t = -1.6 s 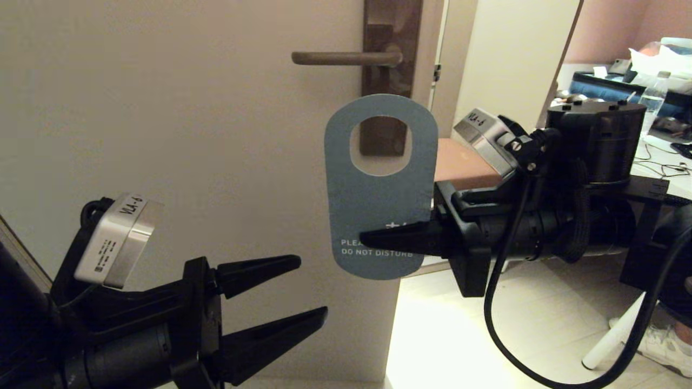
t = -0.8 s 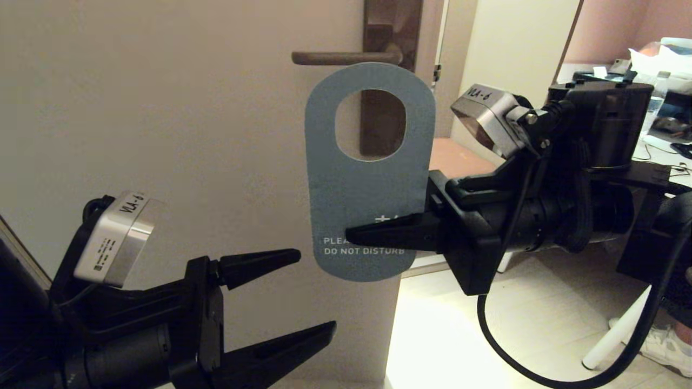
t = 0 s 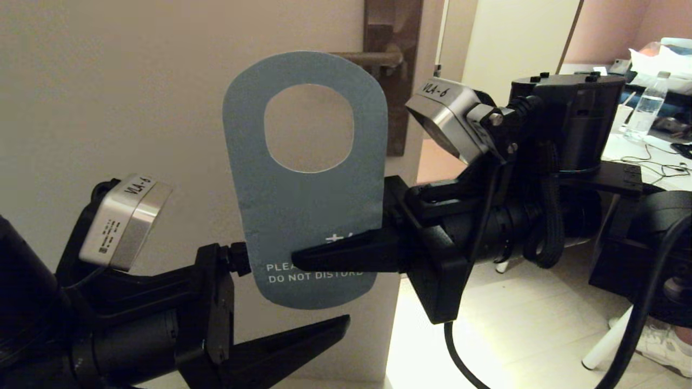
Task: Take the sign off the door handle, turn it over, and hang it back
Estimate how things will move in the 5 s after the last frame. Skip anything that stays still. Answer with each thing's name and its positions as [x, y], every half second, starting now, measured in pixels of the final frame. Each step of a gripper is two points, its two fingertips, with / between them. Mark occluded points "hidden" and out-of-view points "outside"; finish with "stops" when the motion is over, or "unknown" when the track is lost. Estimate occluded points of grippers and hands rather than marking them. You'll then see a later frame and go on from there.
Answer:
two-sided door hanger sign: [307, 179] [301, 184] [296, 189] [285, 196] [283, 202] [282, 209] [282, 213] [283, 216] [279, 222] [258, 238] [222, 241]
robot's left gripper: [319, 242]/[362, 322] [325, 245]/[366, 336] [325, 250]/[367, 346] [328, 251]/[370, 351] [329, 253]/[371, 356] [333, 271]/[361, 344] [344, 300]/[345, 303] [343, 302]/[344, 305] [340, 307]/[341, 310] [324, 322]/[325, 325] [286, 314]/[287, 316]
robot's right gripper: [303, 243]/[303, 241] [293, 253]/[293, 251] [293, 255]/[293, 252] [288, 262]/[288, 259] [286, 269]/[286, 266] [287, 273]/[287, 270] [287, 274]/[287, 272] [286, 277]/[286, 274] [281, 305]/[284, 266] [281, 332]/[286, 250] [285, 325]/[295, 231]

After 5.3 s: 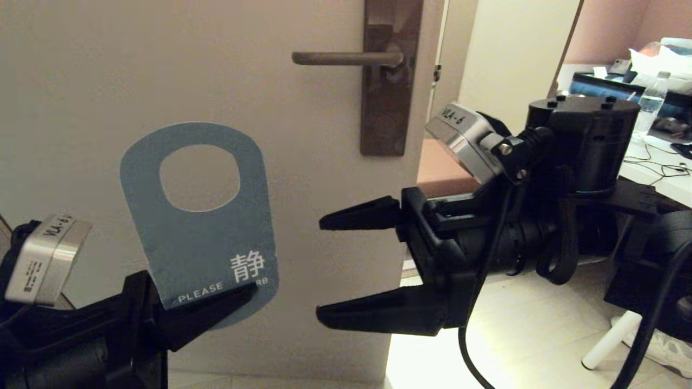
two-sided door hanger sign: [202, 226] [186, 221] [171, 216] [166, 215] [169, 217] [176, 219] [177, 218] [174, 217] [169, 203] [176, 181] [182, 157]
robot's left gripper: [261, 283]/[262, 285] [236, 263]/[237, 265] [227, 264]/[228, 266] [227, 263]/[228, 264] [227, 264]/[228, 265] [231, 267]/[232, 268] [231, 266]/[232, 268] [230, 264]/[231, 265] [230, 254]/[231, 255] [234, 227]/[236, 228] [239, 214]/[240, 214]
robot's right gripper: [325, 292]/[330, 215] [398, 237]/[399, 218] [456, 191]/[457, 190] [557, 215]/[557, 215] [609, 328]/[610, 328] outside outside outside outside outside outside

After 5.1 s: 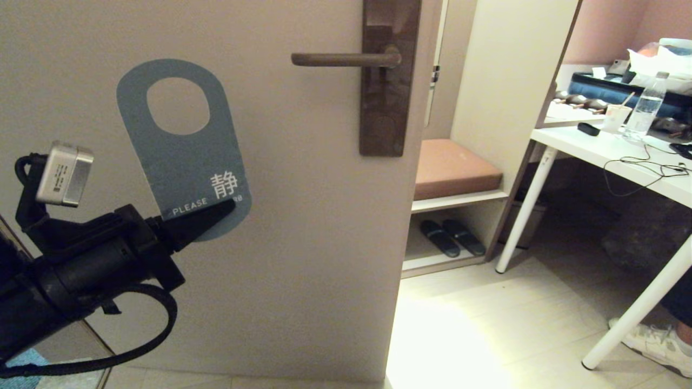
two-sided door hanger sign: [184, 150] [184, 135] [186, 124] [189, 113] [193, 101] [210, 91] [232, 88] [244, 90] [253, 89] [267, 85] [278, 88]
robot's left gripper: [238, 203]/[240, 203] [233, 185]/[235, 185] [234, 173]/[235, 173] [230, 169]/[232, 169] [233, 156]/[234, 156] [247, 141]/[249, 142] [265, 136]/[266, 137] [270, 137]/[272, 137] [275, 139]/[276, 140] [289, 135]/[290, 135] [293, 136]/[295, 137]

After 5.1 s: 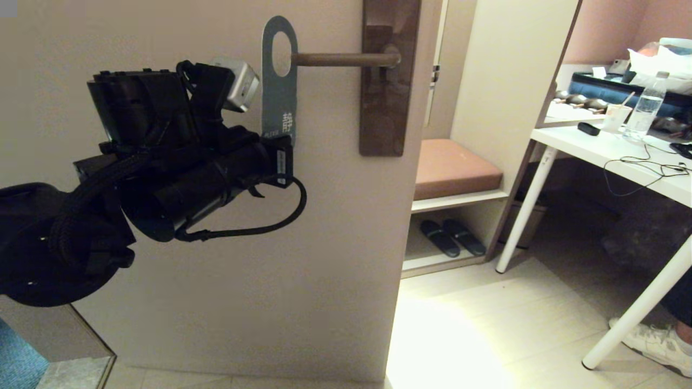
two-sided door hanger sign: [280, 90] [292, 92] [301, 92] [312, 96] [322, 93] [335, 90] [347, 96] [352, 102] [352, 106] stops
robot's left gripper: [295, 136]/[297, 137] [305, 137]/[307, 137] [312, 137]/[314, 138] [322, 141]/[324, 141] [333, 143]/[334, 144] [344, 134]/[346, 134] [354, 141]/[356, 141] [358, 145]/[360, 145] [360, 149]/[362, 149] [355, 150]/[357, 150] [355, 149]/[367, 152]

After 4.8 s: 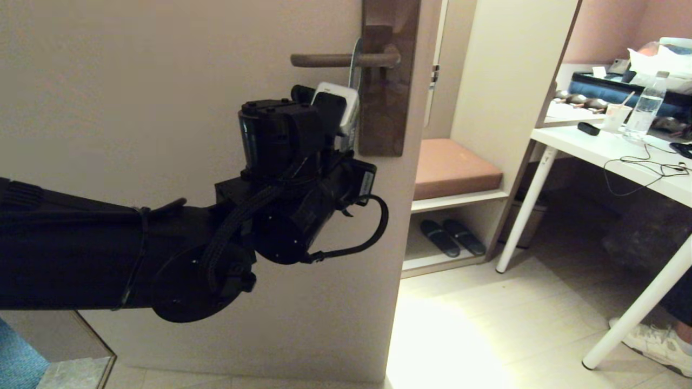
robot's left gripper: [359, 150]/[361, 151] [342, 143]/[378, 152] [320, 140]/[377, 154] [273, 142]/[342, 159] [232, 152]/[283, 164] [249, 149]/[251, 149] [274, 143]/[276, 144] [311, 138]/[313, 139] [345, 132]/[347, 132] [385, 141]/[386, 141] [379, 134]/[380, 134]

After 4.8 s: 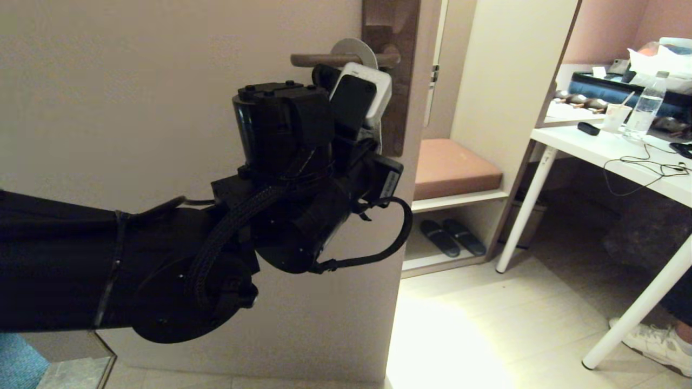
two-sided door hanger sign: [355, 107] [360, 105] [364, 105] [370, 105] [385, 105] hidden hidden hidden [389, 106] stops
robot's left gripper: [384, 140]/[385, 141] [373, 115]/[375, 115] [375, 115]/[377, 116] [391, 109]/[392, 110] [404, 109]/[406, 110] [417, 105]/[419, 105] [421, 111]/[422, 112] [420, 112]/[421, 113] [404, 110]/[406, 111] [364, 139]/[366, 140] [239, 175]/[241, 176]

